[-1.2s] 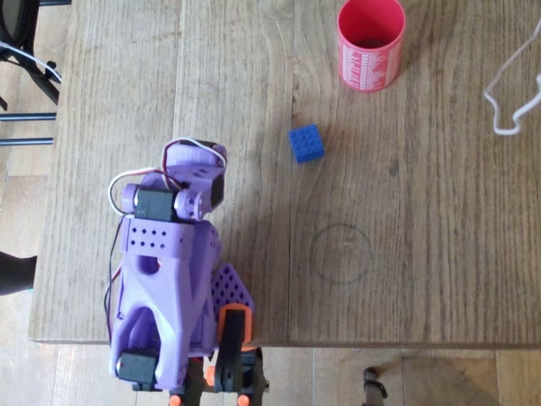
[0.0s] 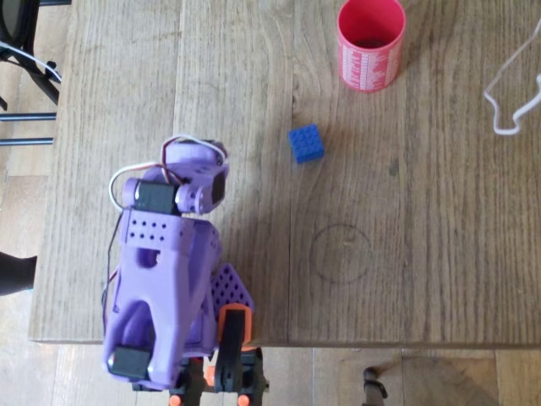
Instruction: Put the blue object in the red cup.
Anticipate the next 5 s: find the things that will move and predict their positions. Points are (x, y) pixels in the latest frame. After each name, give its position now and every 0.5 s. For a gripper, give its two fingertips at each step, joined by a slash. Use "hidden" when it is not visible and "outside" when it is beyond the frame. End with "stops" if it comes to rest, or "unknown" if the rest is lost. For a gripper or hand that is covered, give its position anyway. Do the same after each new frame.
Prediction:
blue toy brick: (306, 143) (306, 143) (306, 143) (306, 143) (306, 143) (306, 143) (306, 143) (309, 151) (385, 93) (411, 31) (360, 5)
purple robot gripper: (194, 207)/(201, 205) (229, 164)/(238, 158) (263, 126)/(274, 118) (275, 125)/(293, 114) (281, 161)/(335, 131) (273, 174)/(337, 138) (289, 167)/(345, 133) (299, 172)/(332, 155) (386, 109)/(413, 97) (423, 41)/(441, 30) (376, 11)/(383, 0)

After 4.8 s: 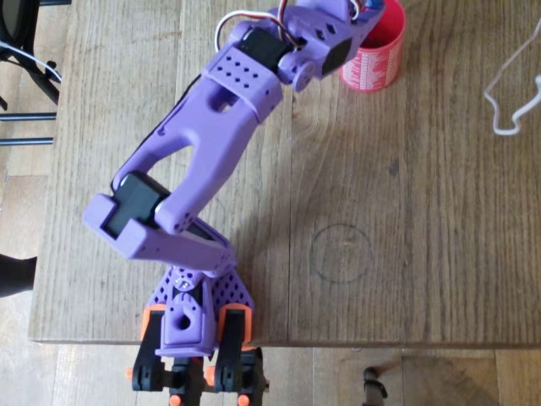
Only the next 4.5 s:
blue toy brick: (366, 6) (351, 4) (360, 27) (368, 46) stops
purple robot gripper: (382, 10)/(391, 0) (366, 12)/(372, 0) (371, 18)/(370, 0) (359, 24)/(353, 2) (280, 31)/(274, 15) (202, 38)/(195, 27) (142, 54)/(136, 46) (158, 102)/(156, 95) (174, 150)/(177, 144) (184, 178)/(189, 173)

